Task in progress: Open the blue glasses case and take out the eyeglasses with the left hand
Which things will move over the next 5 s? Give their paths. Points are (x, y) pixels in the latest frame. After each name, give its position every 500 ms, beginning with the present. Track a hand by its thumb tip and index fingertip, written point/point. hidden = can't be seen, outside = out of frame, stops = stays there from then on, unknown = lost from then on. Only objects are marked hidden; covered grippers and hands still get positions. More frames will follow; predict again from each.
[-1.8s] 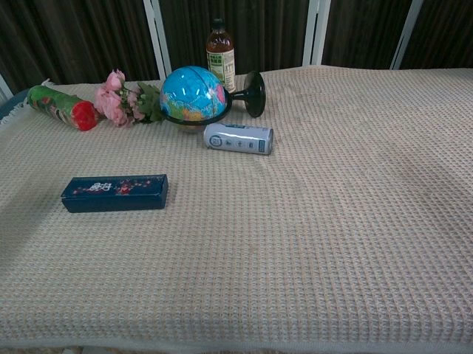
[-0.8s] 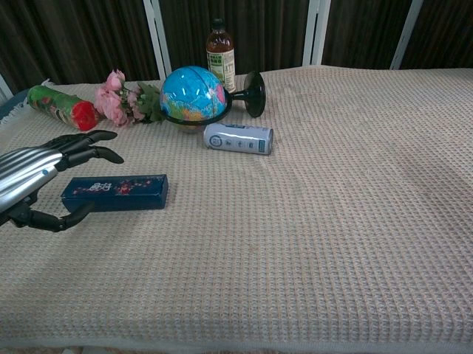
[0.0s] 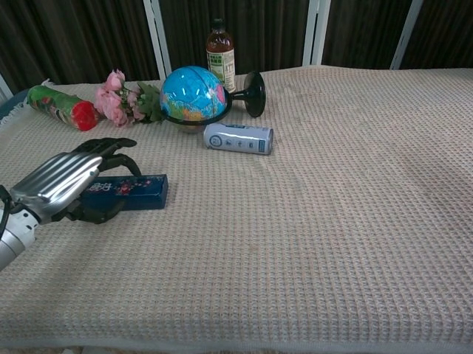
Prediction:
blue glasses case: (115, 193) (116, 194) (117, 191) (119, 185) (121, 181) (122, 183) (122, 184) (115, 187) (106, 202) (100, 216) (105, 224)
left robot hand: (124, 198)/(140, 177) (127, 198)/(136, 184) (129, 194)/(137, 182) (138, 171)/(147, 152) (141, 151)/(153, 130) (112, 150)/(131, 145) (55, 194)/(78, 187) (51, 196)/(69, 197) (45, 229)/(67, 221) (61, 252)/(89, 243) (85, 268)/(127, 243)

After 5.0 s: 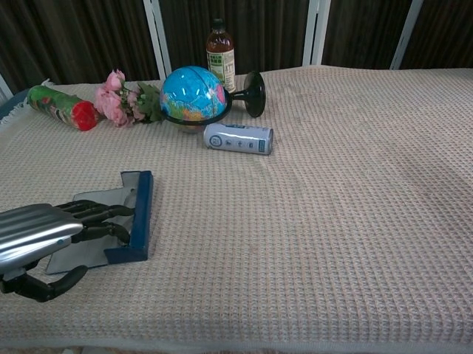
blue glasses case: (105, 224) (117, 229) (130, 235) (148, 241) (161, 233) (173, 226) stops
wire-frame eyeglasses: (129, 218) (138, 220) (148, 222) (161, 218) (171, 209) (173, 204) stops
left robot hand: (85, 268)/(127, 243) (104, 271)/(147, 243) (127, 271)/(169, 242) (160, 256)/(196, 233) (181, 226)/(211, 216) (183, 208)/(211, 179) (168, 194)/(189, 168) (163, 192)/(180, 174) (163, 194)/(176, 180) stops

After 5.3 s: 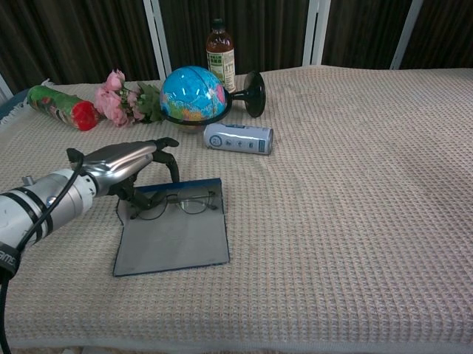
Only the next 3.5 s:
blue glasses case: (171, 228) (169, 222) (162, 210) (155, 188) (154, 183) (164, 191) stops
wire-frame eyeglasses: (173, 205) (173, 199) (172, 190) (166, 174) (168, 235) (170, 243) stops
left robot hand: (163, 194)/(176, 183) (165, 188)/(177, 177) (163, 174)/(174, 165) (157, 153)/(168, 143) (148, 142)/(159, 134) (119, 117)/(129, 114) (104, 122)/(116, 101) outside

